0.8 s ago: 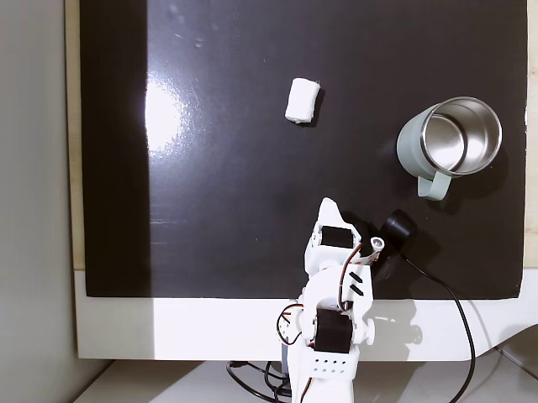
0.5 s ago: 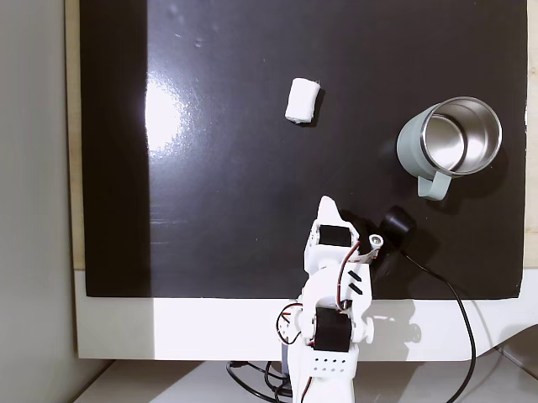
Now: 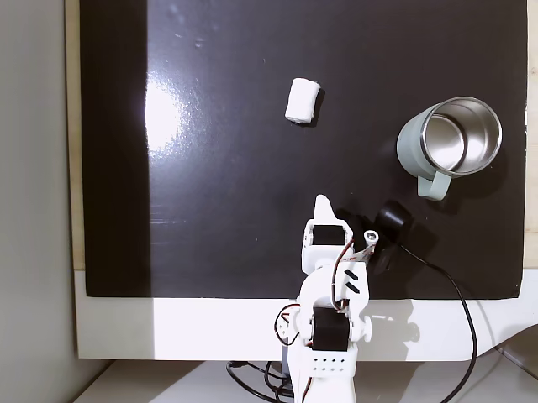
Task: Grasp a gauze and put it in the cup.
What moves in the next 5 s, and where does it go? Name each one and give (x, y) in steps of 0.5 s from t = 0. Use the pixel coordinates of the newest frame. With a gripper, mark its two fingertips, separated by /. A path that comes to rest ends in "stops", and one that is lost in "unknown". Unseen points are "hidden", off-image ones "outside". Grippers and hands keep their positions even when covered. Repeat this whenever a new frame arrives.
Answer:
white gauze roll: (303, 101) (303, 101) (303, 101) (303, 101) (303, 101) (303, 101) (303, 101) hidden (303, 103) (310, 100) (320, 96)
gripper: (325, 198)/(325, 198) (331, 201)/(331, 201) (327, 171)/(328, 171) (331, 127)/(334, 124) (331, 96)/(370, 77) (331, 82)/(373, 67) (298, 82)/(335, 63) (280, 106)/(313, 86) (292, 117)/(323, 100) (300, 118)/(309, 114) (306, 110)/(312, 107)

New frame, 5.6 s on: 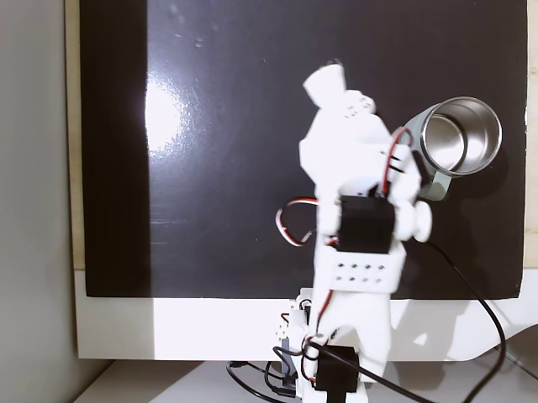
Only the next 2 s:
white gauze roll: (331, 92) (443, 122) (492, 129) (498, 132) (466, 145)
gripper: (333, 103)/(341, 99) (443, 130)/(453, 128) (493, 137)/(503, 136) (492, 139)/(501, 139) (484, 134)/(531, 130)

